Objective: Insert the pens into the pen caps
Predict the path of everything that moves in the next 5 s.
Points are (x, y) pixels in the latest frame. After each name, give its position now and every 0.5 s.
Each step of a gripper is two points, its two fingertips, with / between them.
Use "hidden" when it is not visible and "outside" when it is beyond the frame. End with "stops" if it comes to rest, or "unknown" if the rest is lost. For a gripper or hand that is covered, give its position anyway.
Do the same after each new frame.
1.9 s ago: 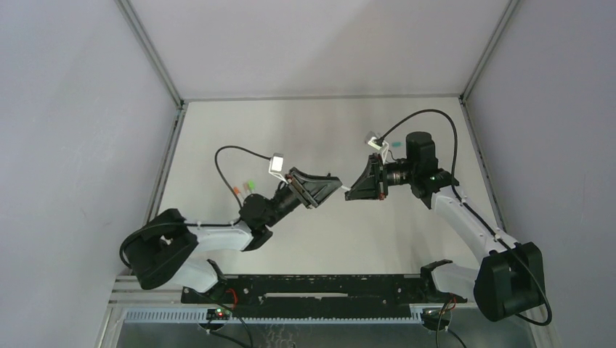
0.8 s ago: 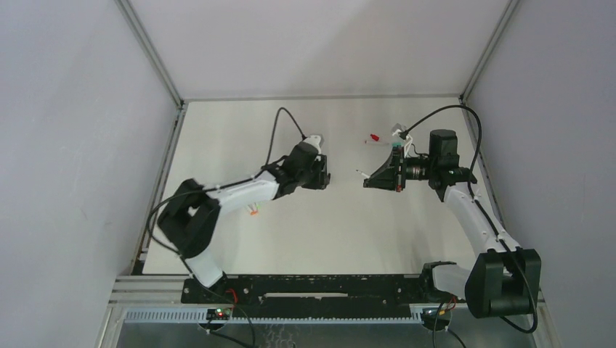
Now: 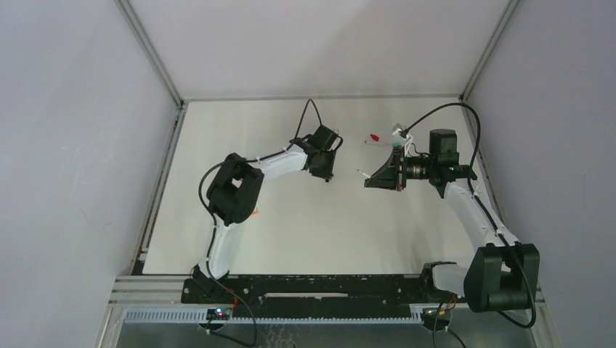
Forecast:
white pen with black tip: (370, 177) (371, 176) (380, 172) stops
black pen cap: (328, 178) (324, 189) hidden hidden hidden (311, 218) stops
robot's left gripper: (327, 177)/(331, 178) (328, 189)/(329, 189) (316, 212)/(316, 213) (313, 222)/(312, 224) (312, 214)/(312, 220) (310, 192)/(313, 200) (289, 190)/(304, 199) (291, 195)/(302, 193) (296, 204)/(304, 196) (302, 213)/(309, 200) (301, 217)/(308, 202)
robot's right gripper: (367, 182)/(367, 182) (368, 181)/(368, 181) (377, 176)/(377, 176) stops

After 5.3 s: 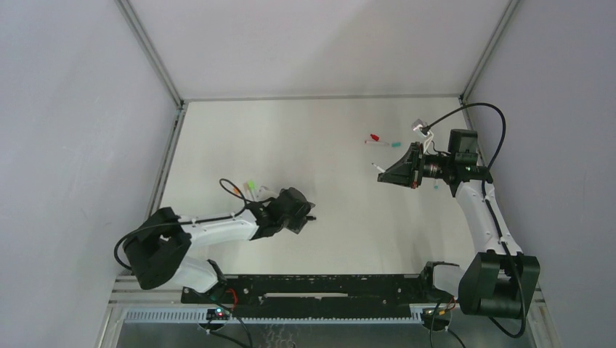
black pen cap: (311, 218) (311, 218) (313, 217) (313, 217) (313, 216) (313, 216) (313, 216) (316, 214) (331, 189) (332, 172) (338, 155)
robot's left gripper: (306, 220)/(313, 205) (305, 221)/(311, 208) (307, 215)/(312, 205) (301, 216)/(312, 205) (303, 213)/(316, 207) (306, 212)/(315, 209) (310, 215)/(315, 213) (315, 213)/(317, 213) (331, 182)/(332, 182) (327, 166)/(327, 167) (332, 147)/(332, 148)
robot's right gripper: (379, 177)/(379, 176) (379, 177)/(379, 177) (379, 177)/(379, 177) (379, 177)/(379, 177) (379, 177)/(379, 177) (380, 177)/(380, 177) (380, 177)/(380, 177) (381, 178)/(381, 178) (381, 182)/(381, 182) (371, 183)/(371, 183) (365, 178)/(365, 178)

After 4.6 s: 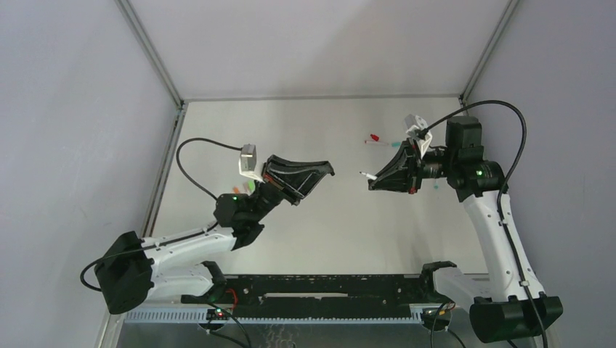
white pen with black tip: (375, 178) (373, 172) (371, 162) (371, 155) (371, 153) (370, 153) (370, 153) (369, 152) (369, 150) (371, 148) (375, 152)
black pen cap: (331, 170) (340, 152) (343, 143) (345, 141) (344, 140) (343, 139) (344, 138) (347, 139) (349, 138) (354, 136) (359, 139)
robot's left gripper: (327, 166)/(327, 167) (333, 146)/(333, 148) (336, 139)/(336, 141) (339, 138)/(339, 139) (338, 137)/(338, 138) (337, 134)/(337, 135) (339, 134)/(339, 135) (340, 134)/(340, 135) (344, 134)/(344, 135) (347, 133)/(347, 134) (356, 136)/(356, 137)
robot's right gripper: (370, 182)/(370, 182) (365, 178)/(365, 177) (364, 169)/(364, 169) (362, 162)/(362, 162) (362, 160)/(362, 160) (361, 160)/(361, 160) (361, 160)/(361, 159) (361, 160)/(361, 160) (360, 158)/(360, 157) (361, 155)/(361, 154) (366, 158)/(366, 158)

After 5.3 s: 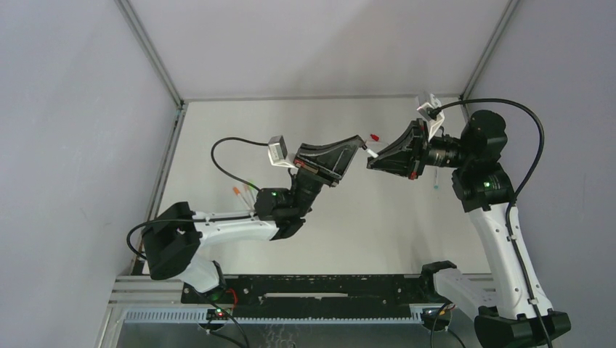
white pen with black tip: (377, 157) (377, 161) (377, 164) (376, 163) (375, 160) (375, 160) (370, 167) stops
black pen cap: (362, 143) (362, 147) (362, 151) (362, 150) (361, 147) (362, 148) (357, 158) stops
robot's left gripper: (358, 140)/(358, 141) (358, 144)/(358, 145) (359, 149)/(359, 149) (356, 148)/(356, 148) (357, 144)/(357, 144) (358, 146)/(359, 146) (356, 165)/(360, 168) (348, 171)/(354, 177) (354, 168)/(359, 172) (363, 166)/(366, 169) (366, 165)/(366, 165)
robot's right gripper: (367, 162)/(367, 162) (367, 166)/(367, 166) (367, 170)/(367, 170) (366, 168)/(366, 168) (365, 163)/(365, 162) (366, 165)/(366, 165) (365, 174)/(365, 173) stops

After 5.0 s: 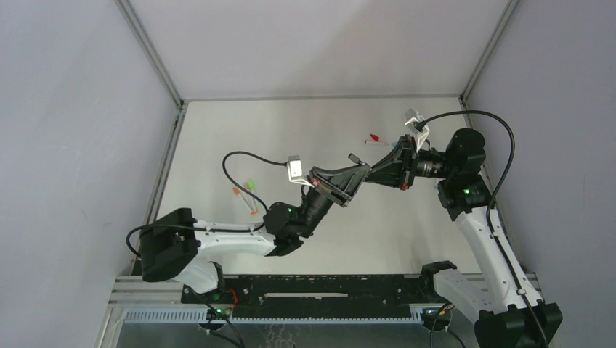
white pen with black tip: (369, 167) (368, 167) (360, 175) (343, 185) (316, 197) (280, 209) (270, 206) (265, 205) stops
black pen cap: (355, 159) (354, 158) (346, 166) (330, 175) (306, 186) hidden hidden hidden hidden (263, 193) (263, 193)
robot's left gripper: (366, 165)/(366, 165) (366, 164)/(366, 164) (357, 170)/(357, 170) (340, 180)/(340, 180) (316, 193)/(316, 193) (276, 209)/(276, 209) (268, 200)/(268, 200) (260, 201)/(267, 199) (271, 189)/(281, 186) (265, 157)/(289, 163) (264, 157)/(289, 166)
robot's right gripper: (362, 176)/(362, 176) (362, 183)/(362, 174) (362, 189)/(363, 174) (365, 195)/(367, 177) (370, 196)/(375, 179) (371, 196)/(376, 179) (371, 195)/(377, 178) (375, 192)/(381, 176) (379, 189)/(385, 174) (380, 189)/(388, 175) (389, 186)/(398, 174)

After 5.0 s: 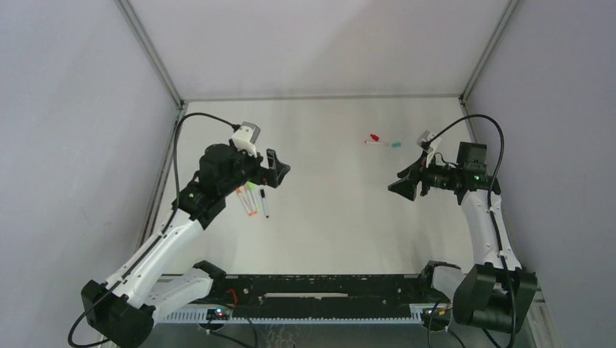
robot's left gripper: (264, 158)/(289, 166) (264, 158)/(286, 164) (266, 158)/(287, 165) (268, 158)/(288, 166) (268, 158)/(288, 165) (265, 156)/(284, 162) (258, 157)/(279, 162) (247, 161)/(270, 168) stops
robot's right gripper: (389, 186)/(398, 174) (389, 188)/(399, 176) (390, 189)/(399, 176) (391, 188)/(400, 176) (391, 188)/(400, 176) (392, 186)/(402, 175) (406, 169)/(422, 163) (424, 164)/(440, 165) (401, 145)/(412, 141) (375, 122)/(385, 117) (372, 131)/(378, 128)

